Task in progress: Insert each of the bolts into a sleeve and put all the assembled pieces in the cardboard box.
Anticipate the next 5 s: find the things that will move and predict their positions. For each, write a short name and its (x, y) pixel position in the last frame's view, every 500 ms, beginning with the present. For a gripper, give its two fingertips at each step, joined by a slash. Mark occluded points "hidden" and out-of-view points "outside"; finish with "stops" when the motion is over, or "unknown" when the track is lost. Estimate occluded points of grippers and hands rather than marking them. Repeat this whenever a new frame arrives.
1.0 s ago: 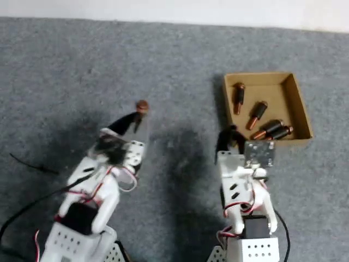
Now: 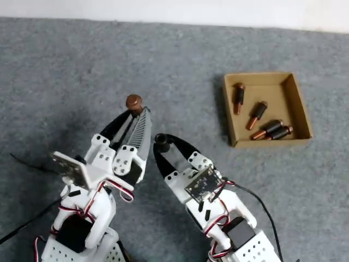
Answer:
copper bolt: (139, 111) (148, 117) (156, 122) (160, 124) (156, 122) (159, 127) (164, 134) (173, 134) (182, 134) (191, 134) (228, 124)
black sleeve: (162, 142) (163, 144) (166, 144) (169, 142) (169, 142) (169, 143) (169, 143) (176, 140) (184, 137) (191, 134) (228, 124)
left gripper: (133, 110)/(147, 108) (141, 116)/(155, 114) (148, 120)/(162, 118) (152, 122)/(165, 121) (147, 121)/(160, 119) (154, 125)/(164, 125) (159, 130)/(168, 130) (152, 128)/(159, 129) (145, 126)/(151, 127) (139, 124)/(142, 125) (125, 116)/(130, 118)
right gripper: (155, 145)/(168, 136) (156, 146)/(169, 138) (159, 145)/(172, 137) (162, 144)/(176, 136) (162, 144)/(174, 135) (162, 144)/(174, 135) (162, 145)/(174, 136) (170, 141)/(182, 133) (177, 137)/(190, 130) (184, 133)/(197, 127) (219, 121)/(234, 119)

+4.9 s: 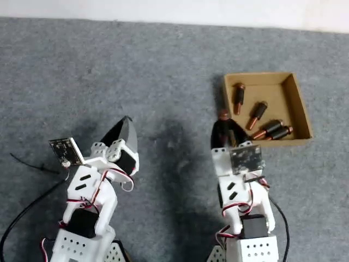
copper bolt: (225, 126) (239, 115) (256, 98) hidden hidden (266, 120) stops
black sleeve: (225, 126) (239, 115) (257, 97) hidden hidden (268, 116) stops
left gripper: (125, 116)/(130, 118) (125, 116)/(130, 118) (125, 116)/(130, 118) (125, 116)/(130, 118) (125, 116)/(130, 118) (125, 116)/(130, 118) (125, 116)/(130, 118) (113, 137)/(118, 138) (95, 173)/(100, 174) (93, 182)/(98, 183) (93, 182)/(98, 183)
right gripper: (216, 123)/(231, 121) (231, 115)/(245, 114) (250, 98)/(263, 100) (258, 114)/(273, 118) (257, 112)/(272, 116) (227, 118)/(237, 117) (223, 125)/(229, 124) (224, 149)/(228, 149) (230, 181)/(235, 182) (235, 187)/(240, 187) (235, 187)/(240, 187)

